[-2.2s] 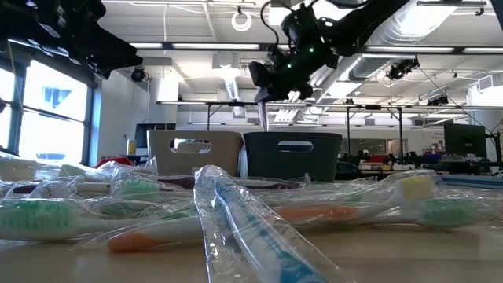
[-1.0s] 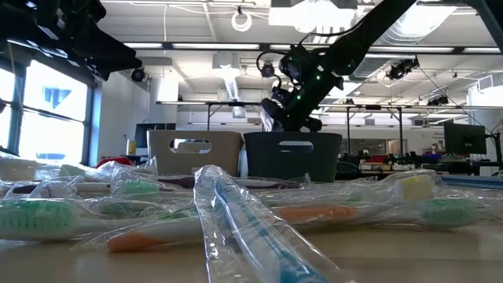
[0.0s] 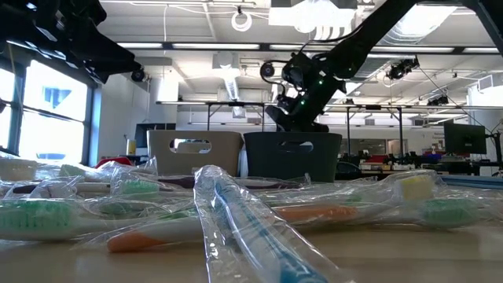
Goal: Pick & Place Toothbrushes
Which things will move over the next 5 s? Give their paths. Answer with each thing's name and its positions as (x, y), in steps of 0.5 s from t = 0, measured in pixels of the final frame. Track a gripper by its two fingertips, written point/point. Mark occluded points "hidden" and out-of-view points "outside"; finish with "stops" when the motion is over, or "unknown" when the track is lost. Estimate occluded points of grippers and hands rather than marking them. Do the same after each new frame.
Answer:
robot's right gripper: (274, 147)/(282, 150) (263, 102)/(264, 102) (253, 94)/(253, 94) (248, 90)/(248, 91) (244, 88)/(245, 88) (271, 75)/(271, 75) (319, 46)/(319, 46) (371, 61)/(371, 61) (410, 86)/(412, 90) (440, 147)/(440, 149) (449, 185)/(446, 182)

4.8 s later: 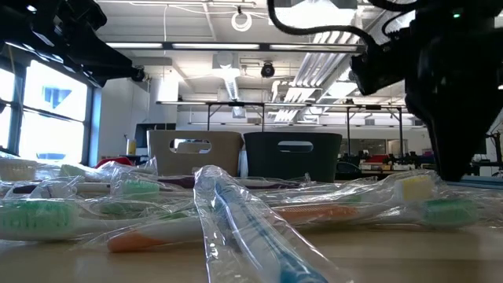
wrapped pink toothbrush: hidden hidden hidden hidden (420, 186) (404, 144) (375, 83) (354, 43) (348, 35) (346, 36) (344, 38)
robot's left gripper: (138, 74)/(132, 65) (137, 74)/(132, 66) (137, 74)/(132, 66) (137, 74)/(132, 66) (137, 74)/(132, 66) (137, 75)/(131, 67) (137, 75)/(132, 67) (137, 75)/(132, 67) (137, 74)/(132, 66) (139, 72)/(133, 63) (142, 68)/(139, 56)
robot's right gripper: (450, 180)/(446, 177) (454, 202)/(450, 197) (458, 218)/(454, 213) (458, 218)/(456, 215) (462, 212)/(461, 211) (430, 149)/(431, 150) (385, 81)/(386, 82) (366, 49)/(366, 50) (357, 39)/(357, 40) (360, 52)/(360, 53) (356, 49)/(356, 51)

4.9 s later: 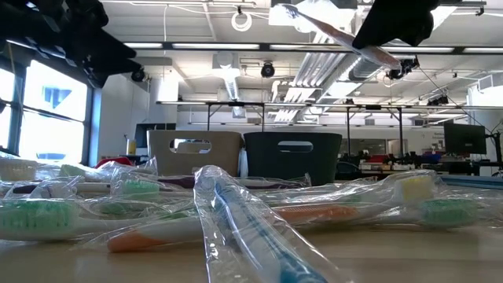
wrapped pink toothbrush: (344, 39) (343, 38) (340, 35) (329, 30) (314, 30) (310, 30) (310, 30) (308, 29) (294, 23) (280, 17) (274, 15)
robot's left gripper: (141, 68)/(137, 56) (156, 81)/(153, 71) (174, 76)/(171, 66) (186, 75)/(182, 63) (210, 66)/(206, 54) (213, 59)/(207, 47) (213, 59)/(207, 47) (214, 57)/(208, 45) (220, 38)/(213, 26) (219, 29)/(212, 18) (227, 10)/outside
robot's right gripper: (356, 49)/(357, 51) (356, 50)/(356, 51) (355, 49)/(355, 50) (340, 41)/(340, 42) (320, 42)/(320, 44) (320, 43)/(320, 45) (320, 43)/(320, 44) (315, 42)/(316, 43) (294, 27)/(294, 28) (283, 29)/(283, 30) (279, 29)/(280, 30)

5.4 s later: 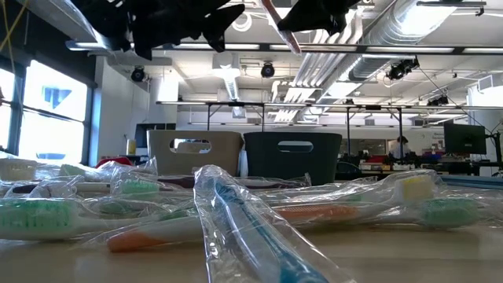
wrapped pink toothbrush: (274, 15) (274, 15) (274, 15) (274, 15) (274, 17) (274, 19) (274, 20) (274, 21) (273, 25) (266, 37) (241, 79)
robot's left gripper: (245, 8)/outside (253, 4)/outside (255, 6)/outside (259, 5)/outside outside outside outside outside outside (262, 15)/(261, 14) (239, 62)/(239, 62)
robot's right gripper: (280, 29)/(280, 30) (280, 30)/(280, 31) (280, 30)/(281, 31) (280, 30)/(281, 31) (281, 32)/(281, 33) (282, 36)/(282, 37) (281, 35)/(281, 36) (281, 34)/(281, 35) (275, 22)/(279, 31) outside/(315, 5) (341, 13)/(339, 26)

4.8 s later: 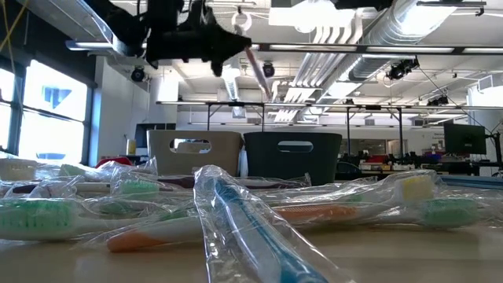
wrapped pink toothbrush: (254, 63) (222, 103) (217, 124) hidden hidden hidden hidden hidden hidden hidden hidden
robot's left gripper: (252, 45)/(251, 44) (223, 87)/(223, 86) (215, 111)/(215, 111) (217, 132)/(217, 131) (219, 132)/(223, 127) (224, 124)/(231, 118) (227, 113)/(233, 106) (229, 114)/(231, 107) (223, 95)/(223, 95) (192, 62)/(192, 62) (177, 51)/(177, 51)
robot's right gripper: outside/(336, 8) (334, 38)/(332, 47) (317, 79)/(319, 83) (313, 79)/(315, 82) (307, 74)/(310, 78) (302, 68)/(306, 74) (294, 60)/(300, 69) (292, 58)/(301, 70) (294, 58)/(301, 67) (298, 57)/(299, 57) (307, 39)/(307, 39)

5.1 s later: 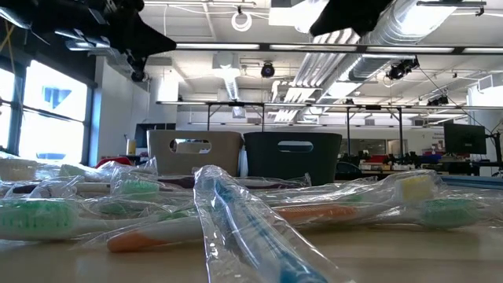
wrapped dark purple toothbrush: (229, 184) (229, 184) (229, 184) (229, 184) (229, 184) (229, 184) (226, 187) (220, 191) stops
robot's left gripper: (176, 46)/(176, 46) (165, 26)/(165, 26) (161, 36)/(161, 36) (159, 43)/(159, 43) (158, 46)/(158, 46) (156, 48)/(156, 48) (155, 52)/(155, 52) (153, 56)/(153, 56) (153, 55)/(153, 55) (153, 56)/(153, 56) (150, 62)/(150, 62)
robot's right gripper: (314, 33)/(314, 33) (362, 36)/(362, 36) (453, 89)/(453, 89) (455, 76)/(455, 77) (290, 22)/(290, 22) (242, 133)/(243, 134) (252, 163)/(257, 165) (253, 196)/(257, 194) (240, 141)/(244, 146) (246, 138)/(251, 144) (239, 169)/(246, 171)

